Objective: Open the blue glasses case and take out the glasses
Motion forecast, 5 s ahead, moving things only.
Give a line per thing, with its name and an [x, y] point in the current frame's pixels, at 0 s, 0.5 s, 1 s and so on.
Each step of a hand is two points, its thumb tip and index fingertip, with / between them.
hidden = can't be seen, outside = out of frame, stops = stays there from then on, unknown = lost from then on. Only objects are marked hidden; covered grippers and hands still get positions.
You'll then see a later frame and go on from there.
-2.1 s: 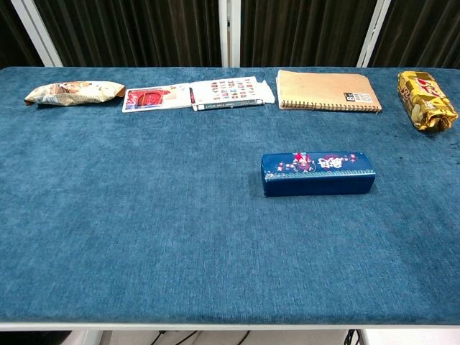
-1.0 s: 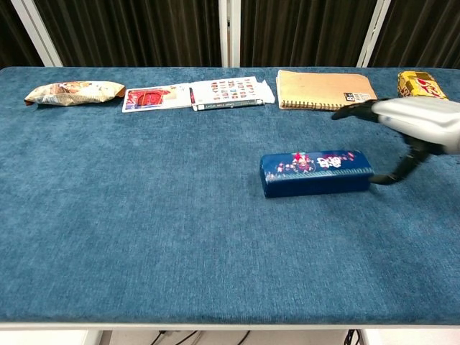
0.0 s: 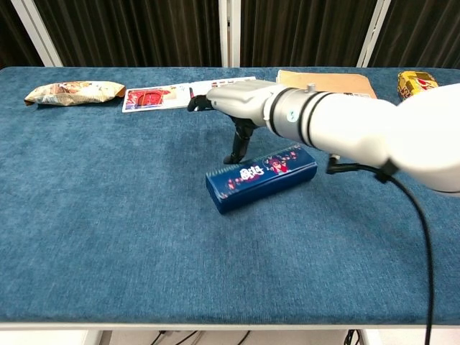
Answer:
blue glasses case: [260, 179] [259, 180] [259, 180] [259, 180] [247, 175] [237, 167] [233, 163] [230, 162] [230, 162] [230, 162] [244, 153]
five-fingered robot hand: [225, 161]/[189, 110] [260, 172]/[234, 133] [272, 180]/[248, 153] [272, 180]/[252, 157] [258, 173]/[240, 154] [243, 161]/[225, 142] [234, 146]/[214, 125] [239, 148]/[220, 122] [263, 188]/[232, 154] [211, 210]/[169, 162] [244, 224]/[195, 183]

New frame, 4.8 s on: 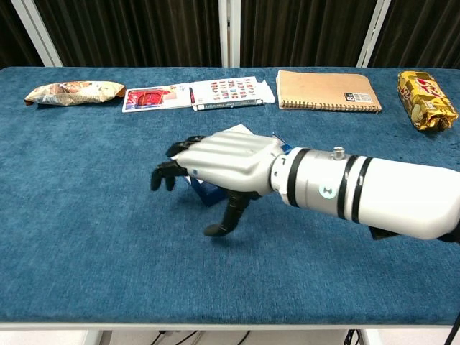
blue glasses case: [230, 162] [264, 139] [279, 134] [279, 134] [272, 140] [256, 167] [265, 176] [267, 177] [268, 178] [265, 171] [265, 151]
round wire-frame glasses: hidden hidden [298, 128] [298, 128] [288, 132] [249, 150] [248, 161] [250, 162] [251, 163] [250, 155] [254, 132]
five-fingered robot hand: [205, 232]/[155, 189] [303, 211]/[255, 173] [342, 171]/[321, 151] [338, 132]/[317, 124] [311, 116]/[292, 112] [252, 139]/[230, 135] [252, 144]/[235, 131] [255, 150]/[239, 136] [252, 150]/[239, 142] [250, 141]/[238, 135] [256, 117]/[245, 109]

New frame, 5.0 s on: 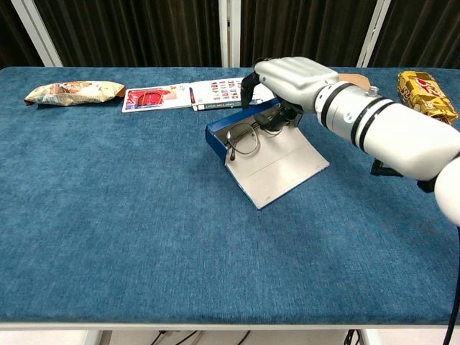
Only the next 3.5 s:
blue glasses case: [265, 151] [267, 142] [270, 148] stops
round wire-frame glasses: [254, 132] [294, 159] [302, 171] [304, 173] [305, 173] [290, 170] [230, 176] [194, 194]
five-fingered robot hand: [256, 117]/[245, 109] [262, 107]/[252, 98] [264, 117]/[250, 82] [309, 160]/[289, 139] [310, 171]/[298, 164] [292, 167]/[286, 163] [240, 171]/[223, 158] [224, 184]/[162, 131]

